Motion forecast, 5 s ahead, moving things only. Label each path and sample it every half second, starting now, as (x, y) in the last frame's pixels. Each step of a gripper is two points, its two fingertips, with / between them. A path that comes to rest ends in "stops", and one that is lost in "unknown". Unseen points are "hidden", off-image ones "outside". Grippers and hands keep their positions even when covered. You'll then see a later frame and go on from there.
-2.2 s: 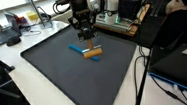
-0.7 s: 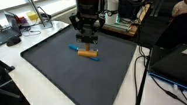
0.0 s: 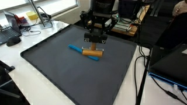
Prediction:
wooden roller: (93, 50) (94, 48) (96, 46) (96, 44) (98, 46) (99, 49) (98, 53) (97, 56) (90, 55) (85, 54) (82, 54)
gripper: (90, 36)/(99, 37) (93, 34)/(101, 36) (99, 31)/(108, 34) (102, 29)/(109, 34) (106, 32)/(113, 38) (108, 36)/(114, 42) (107, 41)/(113, 47) (106, 45)/(111, 52) (96, 44)/(102, 50) (87, 42)/(94, 47) (79, 42)/(86, 46)

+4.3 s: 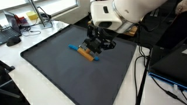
wooden roller: (86, 54) (83, 54) (81, 54) (80, 53) (80, 52) (80, 52) (76, 50) (69, 47) (65, 46) (61, 43) (58, 41)
gripper: (90, 43)/(96, 48) (82, 42)/(89, 46) (76, 41)/(82, 45) (73, 38)/(78, 41) (71, 37)/(76, 38) (72, 37)/(76, 39) (67, 34)/(70, 36) (59, 32)/(61, 33) (56, 31)/(57, 32) (54, 28)/(54, 30) (50, 26)/(49, 28)

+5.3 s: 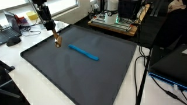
wooden roller: (57, 39) (64, 36) (69, 35) (76, 37) (84, 40) (91, 42) (99, 43) (104, 47) (103, 50) (97, 50) (86, 41)
gripper: (51, 23)/(50, 26) (58, 19)/(58, 22) (65, 18)/(64, 21) (74, 19)/(74, 23) (84, 21)/(85, 25) (94, 22)/(96, 27) (105, 25)/(108, 30) (108, 27)/(114, 32) (102, 32)/(110, 34) (93, 34)/(101, 34) (77, 25)/(85, 24)

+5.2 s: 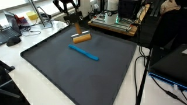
wooden roller: (80, 35) (72, 29) (72, 29) (75, 28) (78, 27) (82, 31) (86, 35) (88, 40) (86, 44) (83, 45) (83, 46)
gripper: (70, 19)/(77, 17) (62, 13)/(69, 10) (62, 13)/(69, 11) (66, 12)/(74, 10) (71, 8)/(78, 7) (78, 13)/(83, 11) (83, 20)/(87, 18) (85, 28)/(89, 25) (82, 32)/(87, 29) (79, 32)/(84, 29) (78, 34)/(83, 31)

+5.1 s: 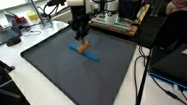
wooden roller: (83, 46) (84, 49) (84, 49) (84, 50) (84, 50) (85, 50) (86, 51) (87, 51) stops
gripper: (79, 35)/(83, 32) (79, 39)/(83, 36) (79, 40)/(84, 36) (80, 40)/(84, 37) (81, 40)/(85, 37) (81, 40)/(86, 37) (82, 41)/(87, 37) stops

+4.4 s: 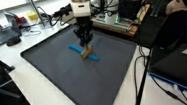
wooden roller: (87, 51) (87, 51) (88, 52) (89, 52) (91, 53) (92, 54) (92, 54) (93, 54) (93, 55) (94, 55) (96, 56)
gripper: (83, 41)/(87, 38) (83, 41)/(87, 38) (84, 41)/(88, 38) (85, 42)/(89, 38) (87, 43)/(91, 39) (88, 43)/(91, 39) (89, 44)/(92, 40) (89, 44)/(93, 40) (90, 44)/(94, 40) (92, 45)/(95, 40) (95, 45)/(97, 41)

